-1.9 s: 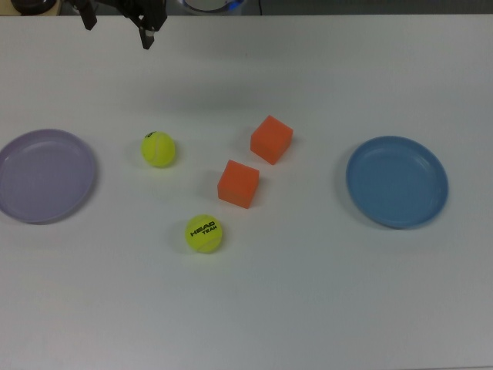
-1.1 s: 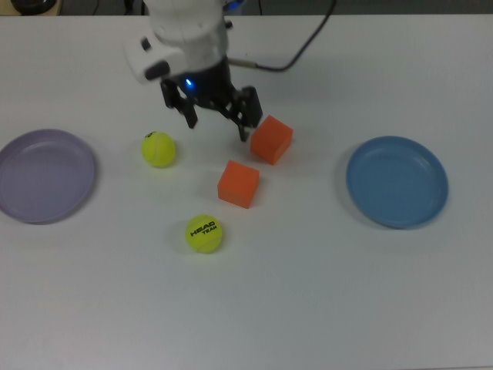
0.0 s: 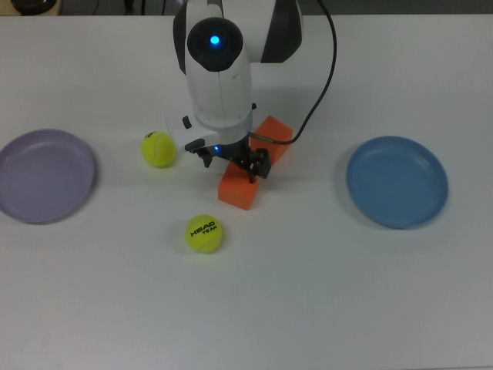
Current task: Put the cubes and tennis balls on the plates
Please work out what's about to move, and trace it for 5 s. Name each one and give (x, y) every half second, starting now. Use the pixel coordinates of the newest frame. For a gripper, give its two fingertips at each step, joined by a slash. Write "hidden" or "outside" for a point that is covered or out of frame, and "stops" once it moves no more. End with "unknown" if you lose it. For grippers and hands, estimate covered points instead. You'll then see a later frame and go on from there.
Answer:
orange cube: (238, 186) (242, 185) (243, 189) (228, 192) (223, 193) (226, 195) (316, 156) (380, 154) (413, 160) (430, 186) (424, 196)
gripper: (211, 165)/(252, 180) (222, 168)/(263, 182) (221, 173)/(263, 187) (209, 176)/(250, 191) (208, 179)/(245, 193) (215, 183)/(245, 193) (295, 150)/(331, 154) (378, 135)/(412, 134) (390, 152)/(423, 151) (388, 152)/(436, 151) (365, 139)/(418, 144)

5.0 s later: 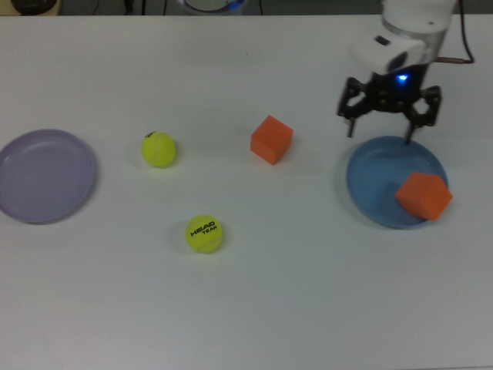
orange cube: (424, 197) (413, 188) (410, 187) stops
orange cube: (271, 140) (271, 140) (271, 140) (271, 140) (271, 140) (277, 143) (323, 129) (393, 143) (415, 153) (419, 162) (417, 168)
gripper: (359, 137)/(411, 142) (271, 112)/(317, 127) (249, 106)/(291, 126) (253, 120)/(289, 143) (255, 126)/(291, 149) (265, 137)/(289, 151) (302, 123)/(334, 133) (378, 140)/(414, 144) (404, 150)/(439, 152) (402, 160)/(437, 162) (399, 161)/(438, 163)

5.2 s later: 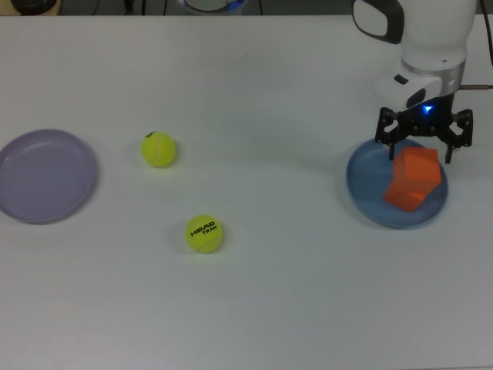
yellow tennis ball: (158, 150) (158, 150) (158, 150) (158, 150) (158, 150) (158, 150) (153, 150) (99, 145) (65, 160) (63, 168) (65, 165)
gripper: (395, 157)/(447, 160) (370, 102)/(430, 109) (175, 78)/(226, 96) (134, 103)/(176, 121) (138, 114)/(177, 131) (139, 131)/(176, 149) (143, 148)/(171, 161) (97, 145)/(122, 159) (51, 159)/(72, 176) (41, 159)/(72, 184) (122, 180)/(163, 197)

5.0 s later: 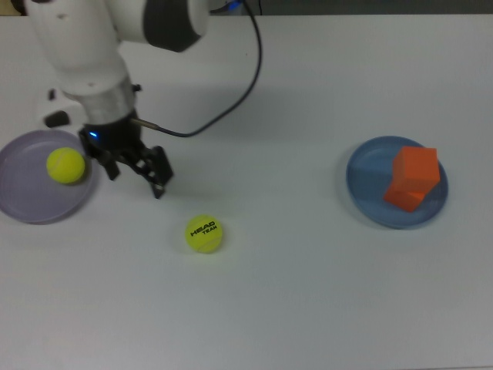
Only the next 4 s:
yellow tennis ball with HEAD logo: (204, 234) (204, 234) (200, 234) (159, 227) (68, 195) (19, 183) (18, 192) (15, 196) (15, 196)
gripper: (114, 177)/(155, 194) (177, 211)/(220, 224) (180, 223)/(218, 237) (169, 235)/(198, 248) (19, 176)/(38, 197) (18, 171)/(37, 192) (47, 88)/(91, 108) (130, 55)/(183, 67) (146, 43)/(200, 53)

